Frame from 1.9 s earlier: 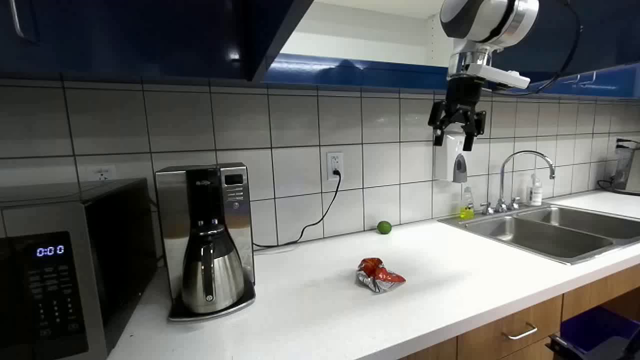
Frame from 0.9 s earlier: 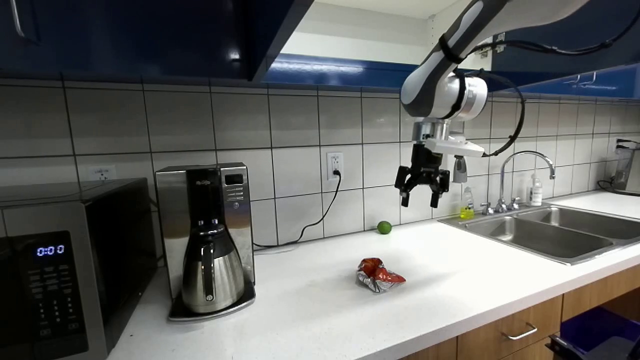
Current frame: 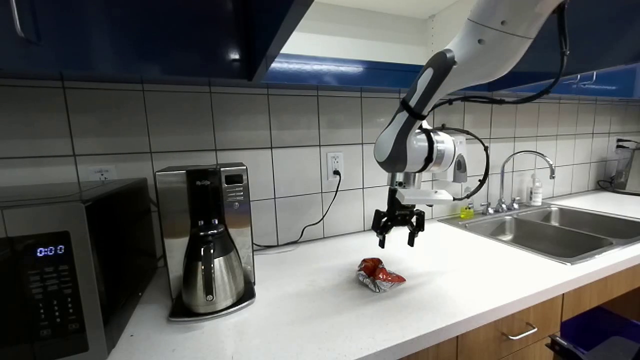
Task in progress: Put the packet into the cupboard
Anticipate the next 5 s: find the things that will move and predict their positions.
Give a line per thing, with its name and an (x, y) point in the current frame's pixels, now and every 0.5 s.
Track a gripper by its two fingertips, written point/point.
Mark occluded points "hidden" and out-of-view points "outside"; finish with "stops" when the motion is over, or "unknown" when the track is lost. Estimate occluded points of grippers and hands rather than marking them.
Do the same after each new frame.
crumpled red and silver packet: (379, 276) (379, 276) (379, 276) (379, 276) (379, 276) (379, 276) (380, 276) (381, 277) (383, 277) (388, 263) (396, 244)
gripper: (409, 245)/(383, 248) (400, 252)/(375, 254) (395, 256)/(370, 259) (396, 258)/(370, 260) (396, 260)/(369, 263) (394, 261)/(367, 264) (389, 262)/(370, 265) (381, 266)/(378, 266) (381, 267)/(381, 267) (380, 260)/(380, 260) (386, 243)/(386, 243)

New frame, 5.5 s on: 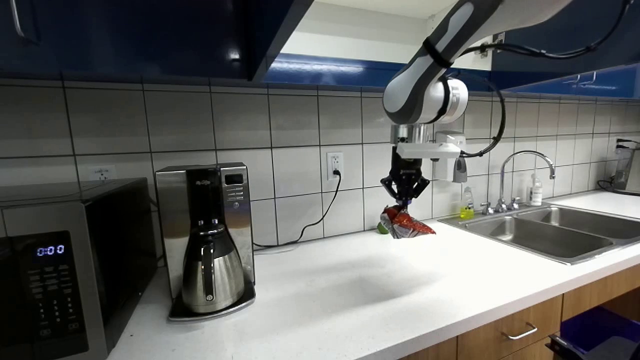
crumpled red and silver packet: (404, 224) (402, 166) (400, 109) (397, 53) (383, 21) (365, 24) (355, 36) (353, 49) (352, 53) stops
gripper: (403, 214)/(402, 214) (417, 170)/(417, 170) (414, 103)/(413, 103) (400, 43)/(399, 43) (386, 10)/(386, 10) (369, 14)/(369, 14) (360, 26)/(359, 26) (358, 40)/(358, 40) (358, 47)/(355, 46) (367, 41)/(349, 37) (373, 29)/(349, 21)

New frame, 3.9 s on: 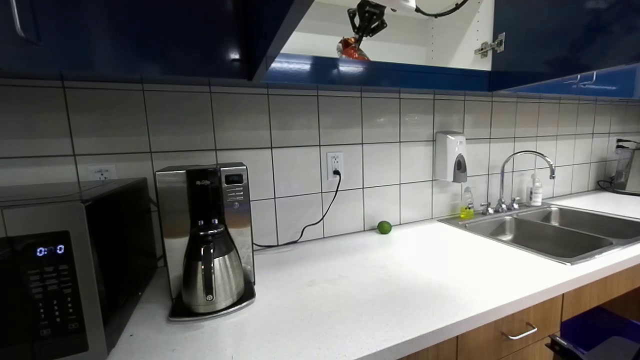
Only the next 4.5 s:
gripper: (357, 46)/(356, 46) (365, 43)/(350, 40) (372, 33)/(348, 26) (380, 14)/(355, 5) (403, 7)/outside (425, 22)/(396, 12) (443, 53)/(413, 45) (460, 90)/(432, 83) (475, 126)/(449, 120) (481, 141)/(454, 137)

